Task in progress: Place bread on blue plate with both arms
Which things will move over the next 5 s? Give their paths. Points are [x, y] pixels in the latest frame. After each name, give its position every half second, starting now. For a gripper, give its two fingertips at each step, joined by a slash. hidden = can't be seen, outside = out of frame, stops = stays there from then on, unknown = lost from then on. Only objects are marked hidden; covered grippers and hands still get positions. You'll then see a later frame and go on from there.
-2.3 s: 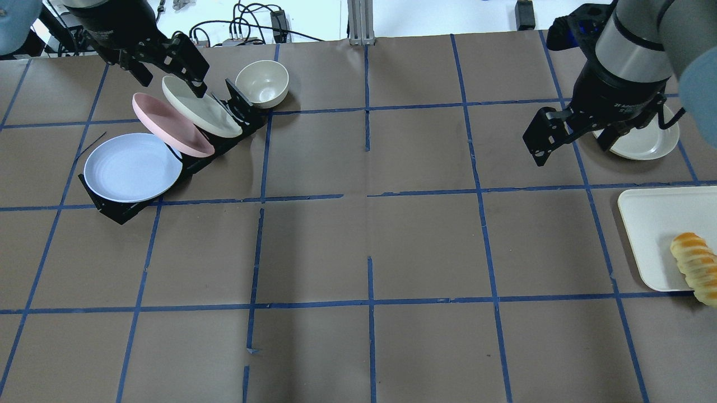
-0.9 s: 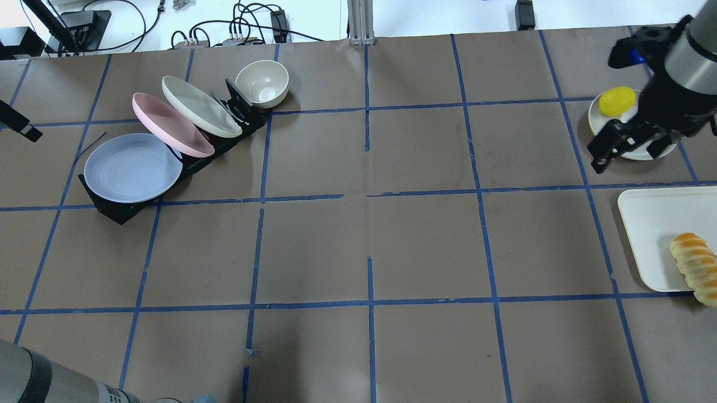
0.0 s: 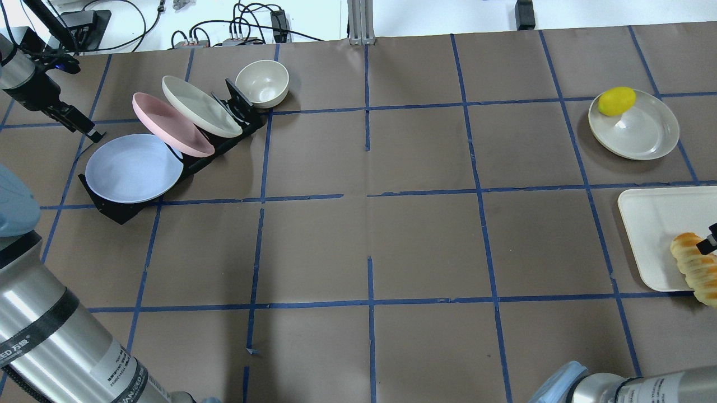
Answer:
blue plate: [133, 168] [133, 168] [133, 168] [131, 167] [125, 161] [112, 151] [95, 144] [175, 131] [308, 116] [349, 158] [354, 192]
golden bread roll: [697, 269] [697, 269] [697, 269] [697, 269] [702, 255] [711, 209] [701, 179] [653, 163] [582, 156] [534, 152] [492, 149]
robot's left gripper: [76, 129]/[98, 139] [85, 137]/[108, 144] [91, 145]/[113, 149] [99, 148]/[110, 148] [98, 142]/[100, 142] [69, 130]/[71, 130] [51, 121]/[53, 121] [151, 96]/[154, 95] [255, 103]/[257, 103] [305, 136]/[308, 135] [271, 128]/[304, 123]
robot's right gripper: [704, 247]/outside [711, 264]/outside [693, 277]/outside [696, 281]/[713, 284] [715, 268]/outside outside [701, 182]/[709, 182] [631, 179]/[640, 178] [577, 176]/[586, 174] [534, 170]/[544, 169] [473, 164]/[482, 163]

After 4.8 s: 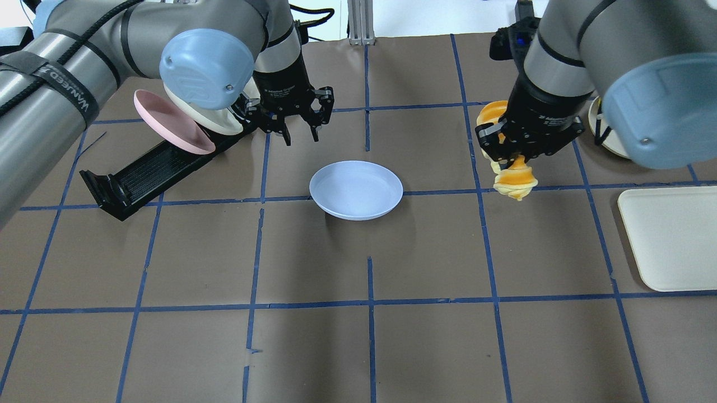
golden bread roll: [505, 150] [474, 151] [420, 166] [366, 182] [350, 194] [342, 206] stops
robot's left gripper: [293, 140]/[311, 137] [224, 93]/[272, 87] [140, 61]/[193, 62] [139, 101]/[192, 103] [141, 104]/[193, 105] [140, 104]/[192, 105] [140, 104]/[192, 105] [140, 104]/[192, 105] [139, 99]/[191, 101] [140, 104]/[194, 104] [155, 113]/[207, 110]
robot's right gripper: [506, 167]/[515, 166] [427, 164]/[434, 163] [380, 173]/[387, 172] [361, 189]/[367, 188] [357, 200]/[363, 199] [340, 199]/[372, 194] [338, 163]/[380, 158] [388, 105]/[434, 104] [440, 99]/[494, 101] [498, 103]/[559, 101] [515, 137]/[579, 134]

